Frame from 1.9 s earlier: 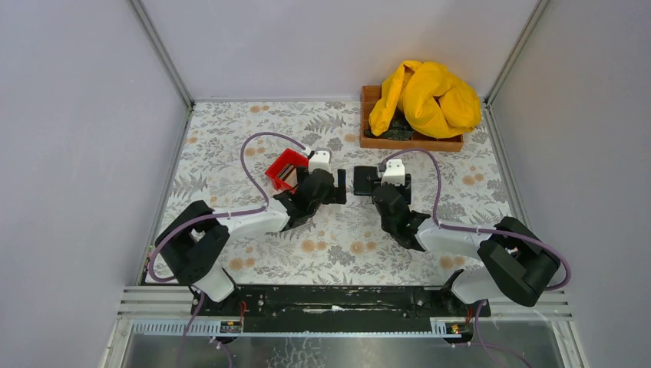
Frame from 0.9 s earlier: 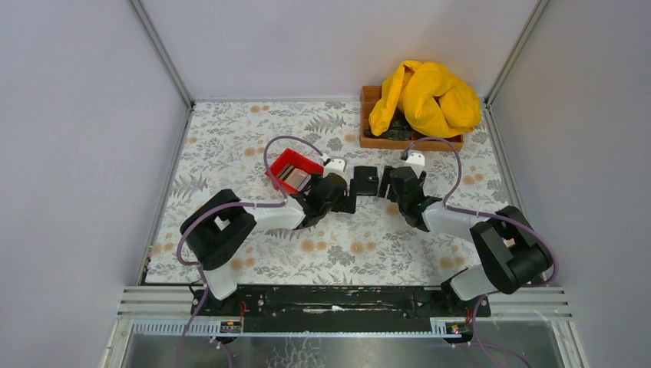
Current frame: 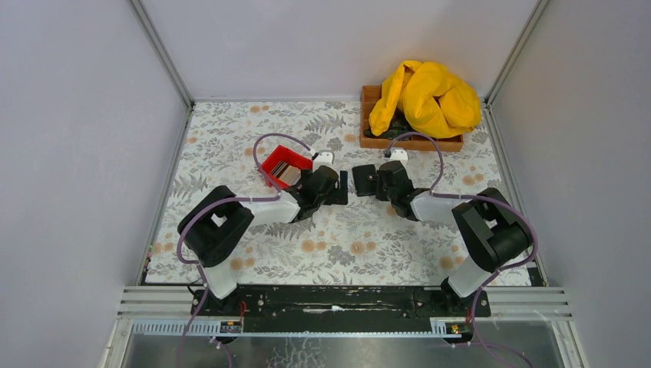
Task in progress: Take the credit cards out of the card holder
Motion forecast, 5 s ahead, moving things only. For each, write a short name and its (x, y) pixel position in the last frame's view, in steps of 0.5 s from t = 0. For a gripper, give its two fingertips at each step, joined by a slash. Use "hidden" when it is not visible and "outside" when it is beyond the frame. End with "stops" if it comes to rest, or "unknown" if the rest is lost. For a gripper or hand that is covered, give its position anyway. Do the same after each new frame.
red bin with cards: (286, 169) (282, 169) (280, 170) (278, 171) (279, 174) (282, 176) (288, 175) (301, 158) stops
robot's left gripper: (318, 190)/(345, 191) (309, 184)/(336, 183) (291, 188)/(318, 181) (285, 186)/(311, 177) (296, 172)/(321, 163) (299, 171)/(320, 165) (314, 172)/(325, 170) (317, 171)/(321, 170) (307, 171)/(325, 168) (296, 165)/(321, 159) (286, 159)/(306, 154)

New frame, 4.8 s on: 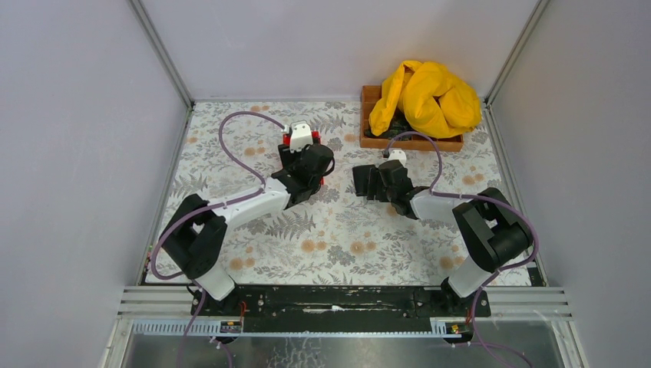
black card holder: (365, 180) (365, 180) (365, 180) (365, 180) (365, 180) (365, 180) (365, 180) (365, 180) (366, 182) (371, 187) (375, 190)
red bin with cards: (303, 159) (304, 159) (305, 160) (304, 160) (299, 165) (295, 172) stops
robot's left gripper: (288, 157)/(308, 152) (282, 157)/(302, 152) (277, 161)/(294, 156) (283, 165)/(286, 163) (279, 174)/(282, 173) (277, 183)/(282, 182) (269, 182)/(292, 174) (278, 180)/(307, 174) (281, 182)/(311, 177) (282, 183)/(312, 179) (290, 182)/(319, 180)
robot's right gripper: (369, 188)/(389, 188) (368, 189)/(388, 188) (367, 189)/(387, 189) (367, 189)/(387, 189) (365, 189)/(385, 189) (365, 189)/(385, 189) (366, 188)/(386, 188) (360, 173)/(379, 171) (373, 171)/(373, 171) (387, 192)/(387, 192) (385, 177)/(386, 177)

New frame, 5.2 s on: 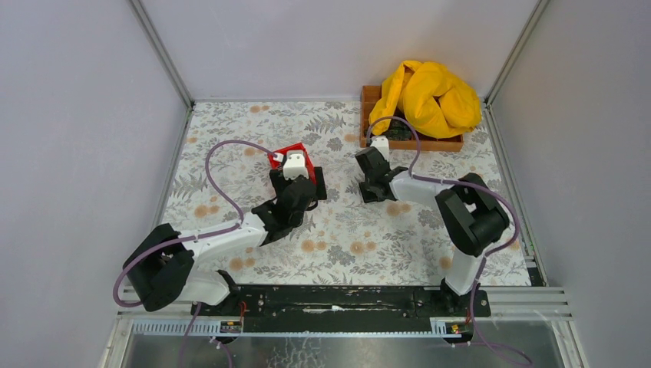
black card holder: (375, 190) (372, 196) (370, 212) (370, 226) (370, 226) (367, 222) (362, 220) (360, 220) (360, 220) (360, 219) (360, 214)
robot's left gripper: (291, 181)/(320, 179) (293, 182)/(322, 181) (303, 186)/(331, 187) (327, 191)/(330, 191) (325, 192)/(351, 198) (325, 192)/(351, 199) (331, 194)/(347, 198) (351, 205)/(351, 205) (351, 206)/(351, 206) (335, 195)/(341, 197) (327, 190)/(339, 193)
robot's right gripper: (376, 178)/(377, 177) (366, 188)/(368, 188) (370, 213)/(373, 212) (396, 217)/(396, 217) (397, 235)/(397, 235) (385, 225)/(385, 225) (378, 211)/(380, 211) (370, 206)/(389, 201) (365, 217)/(379, 212) (359, 223)/(376, 215) (363, 215)/(372, 211)

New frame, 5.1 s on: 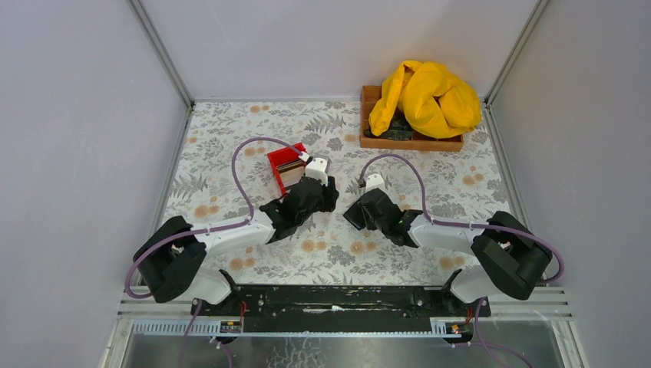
black card holder: (361, 212) (361, 211) (363, 212) (372, 212) (376, 211) (381, 215) (381, 217) (381, 219) (378, 224) (373, 231) (373, 234)
robot's left gripper: (327, 190)/(339, 193) (327, 190)/(339, 193) (328, 191)/(339, 194) (329, 193)/(340, 196) (329, 194)/(341, 197) (330, 194)/(341, 197) (330, 193)/(341, 196) (330, 193)/(341, 196) (331, 193)/(342, 197) (331, 193)/(342, 197) (348, 199)/(360, 204)
robot's right gripper: (368, 213)/(370, 212) (365, 215)/(379, 210) (374, 211)/(377, 210) (380, 203)/(383, 202) (386, 203)/(389, 202) (391, 214)/(394, 214) (382, 194)/(385, 194) (387, 222)/(390, 222) (383, 236)/(386, 236) (381, 251)/(384, 251) (384, 257)/(387, 257)

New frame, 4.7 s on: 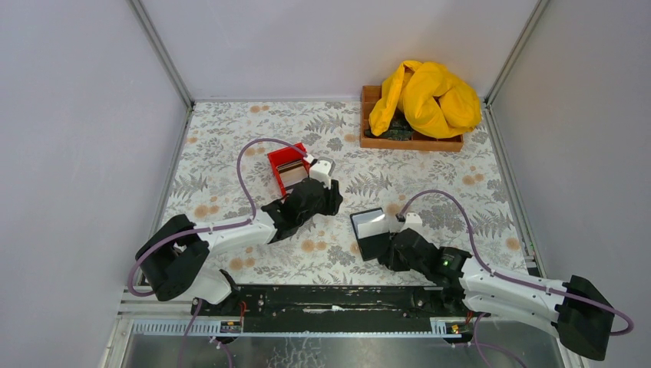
robot's left gripper: (332, 194)/(343, 198) (359, 210)/(371, 216) (368, 217)/(378, 223) (374, 223)/(382, 229) (374, 224)/(382, 229) (377, 224)/(385, 229) (374, 225)/(382, 230) (369, 221)/(381, 228) (353, 209)/(367, 214) (355, 214)/(369, 219) (364, 219)/(377, 225)
robot's right gripper: (382, 258)/(384, 257) (387, 256)/(390, 256) (390, 252)/(393, 252) (401, 237)/(404, 238) (402, 223)/(405, 223) (401, 209)/(409, 210) (392, 224)/(392, 224) (390, 233)/(390, 233) stops

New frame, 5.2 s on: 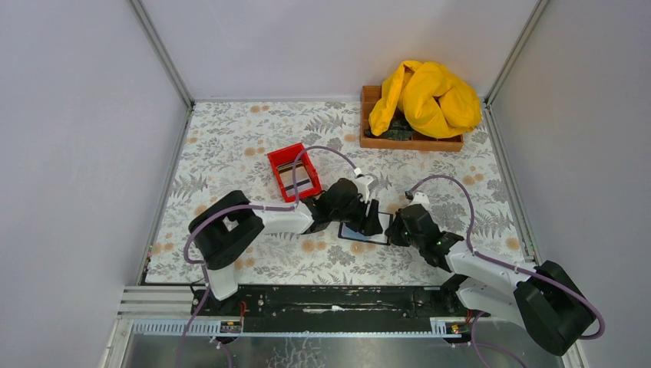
robot's left gripper: (370, 223)/(383, 230) (373, 227)/(386, 234) (375, 229)/(388, 235) (376, 229)/(393, 238) (377, 233)/(386, 238) (371, 217)/(384, 225) (348, 208)/(365, 214) (350, 211)/(367, 216) (362, 218)/(376, 221) (367, 222)/(380, 225) (374, 225)/(385, 228)

